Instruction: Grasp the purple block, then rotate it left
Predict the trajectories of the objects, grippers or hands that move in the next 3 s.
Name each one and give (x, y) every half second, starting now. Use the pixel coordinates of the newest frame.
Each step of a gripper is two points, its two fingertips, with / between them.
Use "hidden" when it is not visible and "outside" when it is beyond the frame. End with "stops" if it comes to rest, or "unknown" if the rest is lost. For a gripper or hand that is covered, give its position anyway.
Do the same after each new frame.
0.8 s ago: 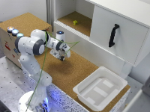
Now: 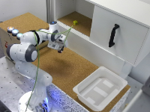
purple block: (60, 51) (59, 52) (59, 54) (58, 56) (60, 58) stops
gripper: (61, 48)/(59, 47) (62, 48)/(58, 48) (59, 49)/(57, 50) (60, 52)/(58, 54) (61, 54)/(59, 55) (63, 50)/(58, 53) (66, 49)/(59, 52)

